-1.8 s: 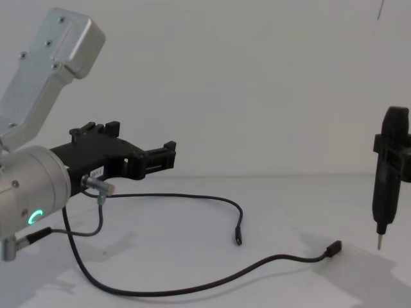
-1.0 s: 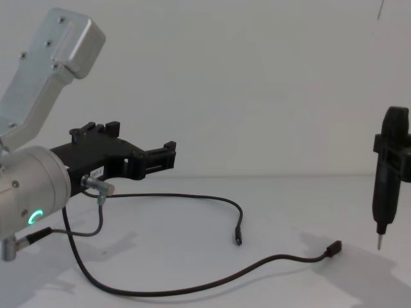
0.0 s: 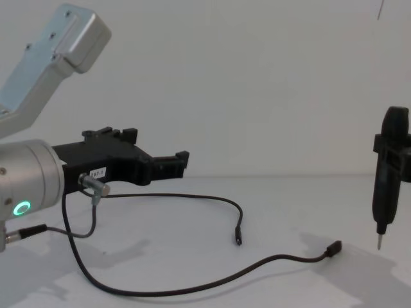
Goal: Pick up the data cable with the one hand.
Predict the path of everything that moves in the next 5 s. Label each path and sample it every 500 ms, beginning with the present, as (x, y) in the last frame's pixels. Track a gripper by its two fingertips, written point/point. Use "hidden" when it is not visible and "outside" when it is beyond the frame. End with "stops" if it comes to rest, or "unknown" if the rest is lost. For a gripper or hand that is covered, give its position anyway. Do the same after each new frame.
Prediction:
black data cable: (183, 252) (183, 252) (183, 252) (183, 252) (183, 252) (183, 252) (184, 252) (188, 254) (191, 255) (182, 249) (177, 235)
black voltage tester pen: (389, 173) (389, 173) (389, 173) (389, 173) (389, 173) (389, 173) (389, 173) (389, 173) (389, 171) (382, 138) (371, 121)
robot's left gripper: (139, 130)/(188, 154) (170, 146)/(212, 175) (209, 175)/(244, 210) (266, 214)/(300, 253) (281, 233)/(319, 271) (279, 245)/(319, 283) (287, 255)/(317, 284) (295, 265)/(305, 275) (296, 269)/(299, 271) (281, 255)/(284, 258) (270, 220)/(272, 224)
robot's right gripper: (380, 144)/(397, 141) (380, 144)/(397, 141) (380, 144)/(397, 141) (380, 144)/(397, 141) (380, 144)/(397, 141) (380, 144)/(397, 141) (380, 144)/(397, 142) (380, 144)/(397, 142) (381, 141)/(398, 139) (376, 107)/(392, 106) (365, 90)/(381, 89)

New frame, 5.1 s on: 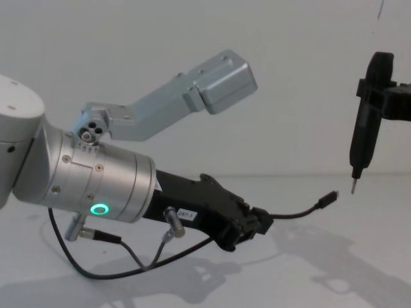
black voltage tester pen: (369, 117) (360, 109) (358, 104) (356, 102) (353, 100) (358, 93) (359, 89) (358, 91) stops
robot's left gripper: (270, 216)/(272, 220) (269, 204)/(271, 207) (268, 200)/(271, 203) stops
robot's right gripper: (363, 89)/(379, 88) (354, 82)/(369, 81) (353, 76)/(368, 75) (348, 74)/(363, 73) (347, 72)/(362, 71) (353, 64)/(368, 63) (354, 60)/(369, 59) (353, 62)/(368, 63) stops

